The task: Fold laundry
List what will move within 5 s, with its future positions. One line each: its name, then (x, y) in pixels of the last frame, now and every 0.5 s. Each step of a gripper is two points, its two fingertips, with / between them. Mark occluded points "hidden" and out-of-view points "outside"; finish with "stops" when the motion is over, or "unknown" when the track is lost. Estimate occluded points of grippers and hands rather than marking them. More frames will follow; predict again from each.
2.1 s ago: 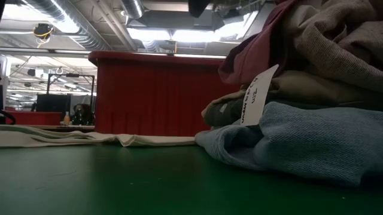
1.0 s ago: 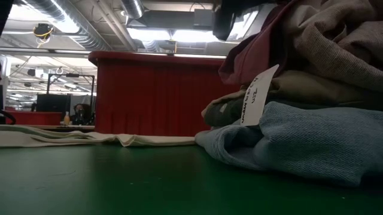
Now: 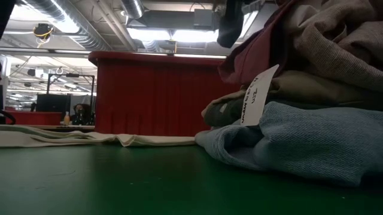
robot's left gripper: outside outside (316, 2)/outside (309, 16)/outside (287, 31)/(298, 7) (297, 11)/outside outside (188, 50)/(191, 36) (198, 71)/(203, 62) (215, 87)/(221, 81) (225, 81)/(229, 77)
robot's right gripper: outside outside (267, 9)/(267, 10) (264, 11)/(264, 13) (266, 0)/(270, 18) outside outside outside outside outside outside

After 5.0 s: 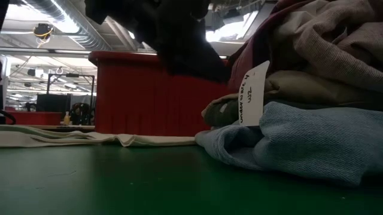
maroon garment with white tag: (301, 33) (302, 32) (298, 25) (297, 10) (317, 6) (323, 3) (323, 2) (323, 3) (326, 2) (331, 2) (334, 2)
robot's left gripper: (225, 81)/(229, 77) (230, 76)/(230, 75) (233, 25)/(233, 25) outside outside outside outside outside outside outside outside
robot's right gripper: outside outside outside/(303, 5) (308, 33)/(305, 48) (308, 32)/(304, 47) (309, 1)/(304, 20) outside/(303, 14) (310, 18)/(304, 35) (310, 16)/(304, 34) outside/(316, 9) outside

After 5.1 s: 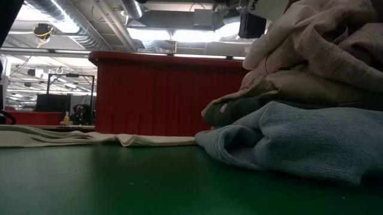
maroon garment with white tag: (334, 2) (335, 2) (335, 2) (335, 2) (335, 2) (338, 2) (344, 2) (348, 7) (350, 10) (350, 9) (350, 6)
robot's left gripper: outside outside outside outside outside outside outside (341, 10)/outside (335, 21)/(345, 2) (335, 20)/(345, 2) outside
robot's right gripper: outside outside outside outside outside outside outside (381, 5)/(381, 5) outside outside outside

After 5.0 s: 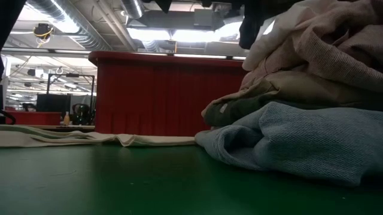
maroon garment with white tag: (350, 6) (351, 9) (353, 27) (352, 21) (350, 8) stops
pink checked shirt: (328, 45) (328, 48) (327, 59) (328, 55) (328, 48) stops
robot's left gripper: outside outside (356, 18)/(375, 0) outside outside (309, 34)/(318, 28) (302, 45)/(309, 40) outside outside outside (228, 15)/outside
robot's right gripper: outside outside outside outside outside/(375, 5) (360, 44)/(356, 50) (365, 50)/(360, 55) outside outside outside outside

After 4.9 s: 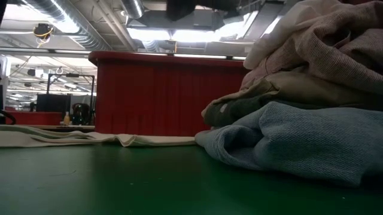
pink checked shirt: (328, 47) (328, 47) (328, 47) (328, 47) (328, 47) (326, 46) (322, 45) (318, 44) (299, 38) (276, 31) (257, 25)
folded tan garment: (311, 91) (311, 91) (311, 91) (311, 91) (311, 91) (308, 90) (303, 90) (297, 89) (271, 85) (240, 80) (215, 76)
folded dark green garment: (293, 112) (293, 112) (293, 112) (293, 112) (293, 112) (291, 112) (286, 111) (282, 111) (256, 108) (225, 104) (200, 102)
folded blue jeans: (302, 142) (302, 142) (302, 142) (302, 142) (302, 142) (299, 142) (293, 142) (287, 142) (257, 144) (221, 146) (191, 148)
robot's left gripper: (238, 7)/outside (186, 44)/(207, 14) (171, 84)/(194, 59) (168, 119)/(191, 100) (177, 136)/(199, 118) (197, 155)/(221, 133) (210, 153)/(227, 136) (204, 150)/(205, 150) (125, 154)/(125, 154) (86, 158)/(87, 158) (89, 159)/(89, 158)

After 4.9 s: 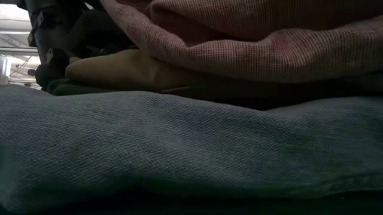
pink checked shirt: (257, 25) (257, 25) (257, 25) (239, 18) (238, 17) (230, 15) (233, 3) hidden hidden hidden hidden
folded tan garment: (215, 76) (215, 76) (215, 76) (196, 73) (195, 73) (187, 70) (180, 54) (224, 25) (239, 27) (248, 16) (246, 12)
folded dark green garment: (200, 102) (200, 102) (200, 102) (184, 99) (183, 99) (175, 97) (168, 85) (206, 67) (221, 67) (232, 45) (233, 37)
folded blue jeans: (191, 148) (191, 148) (191, 148) (186, 149) (185, 149) (182, 149) (180, 147) (183, 131) (186, 124) (192, 87) (198, 67)
robot's left gripper: (88, 159)/(89, 158) (92, 158)/(93, 158) (94, 157)/(95, 157) (95, 157)/(96, 157) (95, 157)/(96, 156) (96, 156)/(97, 156) (98, 151)/(98, 151) (128, 92)/(128, 92) (144, 76)/(144, 76) (162, 47)/(162, 47) (174, 43)/(174, 43)
robot's right gripper: outside outside outside outside outside (370, 132)/(372, 156) (340, 134)/(340, 137) (324, 92)/(324, 99) (301, 70)/(302, 76) (286, 44)/(286, 49) (254, 30)/(255, 35)

